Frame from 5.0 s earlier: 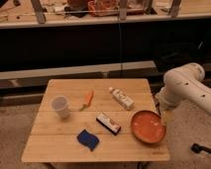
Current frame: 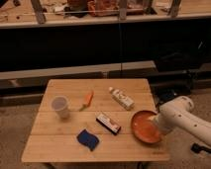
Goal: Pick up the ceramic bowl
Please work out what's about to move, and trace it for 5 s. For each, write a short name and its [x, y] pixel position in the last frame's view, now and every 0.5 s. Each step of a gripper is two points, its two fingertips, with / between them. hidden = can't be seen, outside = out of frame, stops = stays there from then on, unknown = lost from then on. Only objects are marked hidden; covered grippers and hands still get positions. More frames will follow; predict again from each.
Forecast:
orange ceramic bowl: [149, 127] [146, 125] [144, 122] [143, 120] stops
robot's right gripper: [163, 140]/[148, 121] [161, 138]/[149, 124] [157, 133]/[153, 128] [156, 127]/[154, 125] [157, 127]/[152, 122] [164, 133]/[150, 117] [163, 137]/[144, 119] [164, 139]/[143, 123] [160, 142]/[142, 125] [158, 141]/[143, 126] [153, 136]/[149, 132]

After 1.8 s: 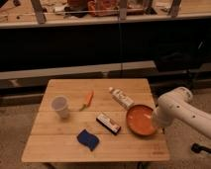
orange ceramic bowl: [143, 120] [143, 120] [143, 120] [143, 120] [143, 120] [143, 120] [143, 121] [141, 121] [140, 121] [139, 120] [139, 118]
robot's right gripper: [156, 126]/[154, 124] [162, 129]/[151, 117] [163, 136]/[145, 117] [164, 138]/[143, 122] [162, 142]/[142, 125] [159, 143]/[143, 125] [155, 138]/[146, 130] [153, 134]/[152, 133] [154, 129]/[153, 128] [154, 125]/[152, 124] [153, 122]/[152, 120]

